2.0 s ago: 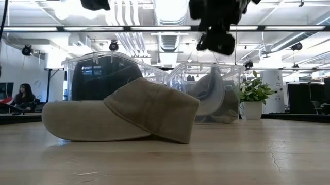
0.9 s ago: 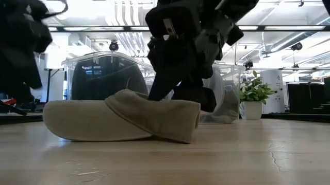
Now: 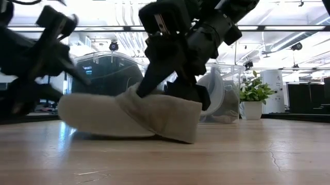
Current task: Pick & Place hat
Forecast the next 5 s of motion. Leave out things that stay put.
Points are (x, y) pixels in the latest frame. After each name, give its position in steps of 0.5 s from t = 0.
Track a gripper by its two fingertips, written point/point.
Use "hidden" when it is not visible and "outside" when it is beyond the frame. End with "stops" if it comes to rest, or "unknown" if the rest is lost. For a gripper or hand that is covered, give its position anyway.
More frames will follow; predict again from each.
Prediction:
tan baseball cap: (132, 115) (130, 102) (150, 60) (169, 18) (199, 75) (201, 78) stops
robot's left gripper: (77, 92)/(88, 74) (120, 68)/(127, 50) (146, 21)/(147, 20) outside (189, 51)/(190, 50) (196, 60)/(200, 57) (181, 32)/(189, 24) outside outside outside outside
robot's right gripper: (139, 96)/(151, 112) (137, 87)/(149, 106) (215, 25)/(217, 48) (247, 23)/(256, 31) (257, 35)/(267, 40) (258, 36)/(268, 41) (260, 33)/(270, 38) (243, 4)/(247, 18) (241, 23)/(243, 36) (264, 41)/(266, 49) (269, 19)/(266, 31)

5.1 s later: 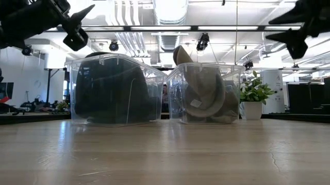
robot's left gripper: outside (90, 3)/outside (70, 11)/outside (78, 39)/(66, 30) stops
robot's right gripper: (268, 25)/(266, 37) (265, 64)/(264, 73) (264, 64)/(263, 73) (264, 65)/(263, 73) (264, 65)/(263, 73) (264, 63)/(263, 72) (285, 20)/(270, 31) (281, 30)/(267, 39) (280, 32)/(266, 41) stops

